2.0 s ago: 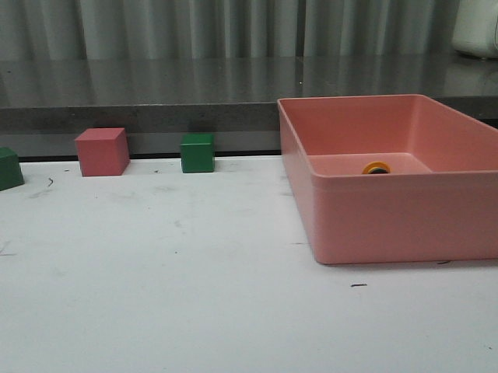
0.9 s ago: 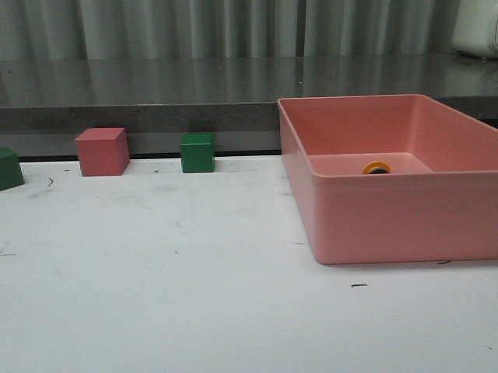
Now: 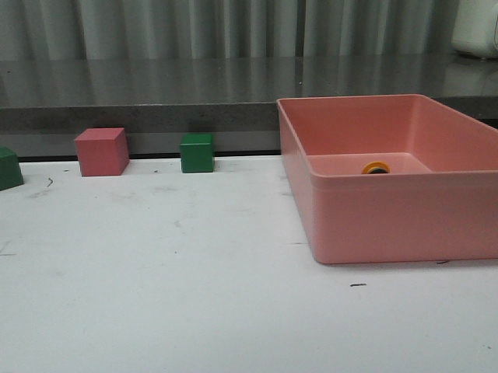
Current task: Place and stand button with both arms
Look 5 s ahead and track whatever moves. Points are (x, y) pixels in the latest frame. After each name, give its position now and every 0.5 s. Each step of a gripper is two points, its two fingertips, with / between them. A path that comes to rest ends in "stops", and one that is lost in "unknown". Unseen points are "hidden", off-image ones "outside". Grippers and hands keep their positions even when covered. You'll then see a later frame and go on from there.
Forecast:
yellow-capped push button: (381, 186) (381, 186) (381, 186) (381, 186) (381, 186) (381, 186) (387, 179) (344, 101) (203, 91) (142, 195) (127, 235)
robot's right gripper: outside outside outside outside (369, 107)/(424, 114) (358, 184)/(409, 187) (368, 193)/(398, 195) (347, 96)/(378, 98) (126, 111)/(164, 114) (99, 214)/(137, 215) (105, 245)/(142, 246)

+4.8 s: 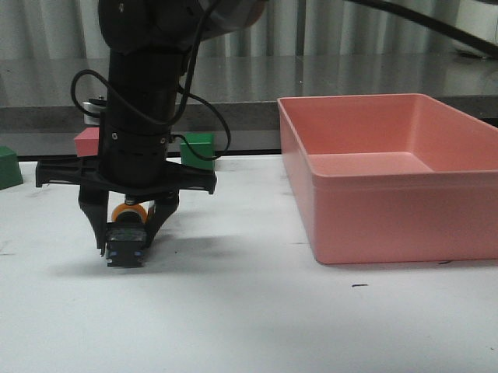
robot's left gripper: outside outside outside outside outside outside outside outside outside outside outside/(29, 20)
robot's right gripper: (106, 245)/(143, 246) (103, 243)/(140, 244) (104, 246)/(141, 247) (93, 227)/(139, 228) (88, 99)/(106, 102) outside outside outside outside outside outside

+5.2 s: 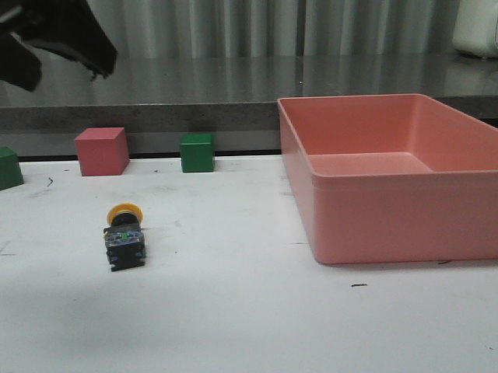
yellow-capped push button: (124, 237) (124, 237) (124, 237) (124, 237) (123, 238) (114, 211) (116, 144) (104, 109) (90, 78) (64, 88) (61, 135)
robot's left gripper: (44, 77)/(102, 68) (97, 189)/(155, 174) (89, 235)/(146, 221) (101, 250)/(156, 237) (105, 256)/(145, 247) (96, 256)/(130, 250) (109, 148)/(140, 148) (97, 73)/(128, 73) (81, 83)/(112, 84) (75, 83)/(103, 85) (68, 142)/(94, 143)

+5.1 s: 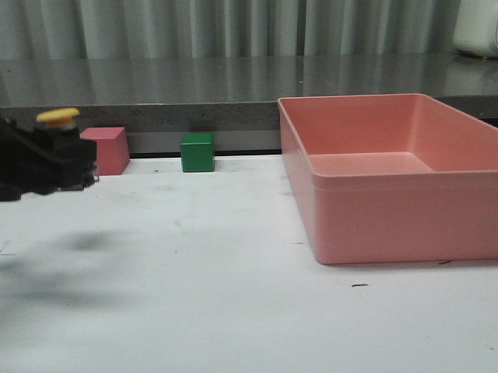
yellow-capped push button: (68, 151) (79, 197) (81, 215) (78, 218) (69, 223) (71, 226) stops
robot's left gripper: (72, 165)/(98, 166) (81, 207)/(105, 209) (82, 226)/(106, 229) (81, 231)/(106, 234) (75, 227)/(114, 233) (55, 121)/(98, 126) outside outside outside outside outside

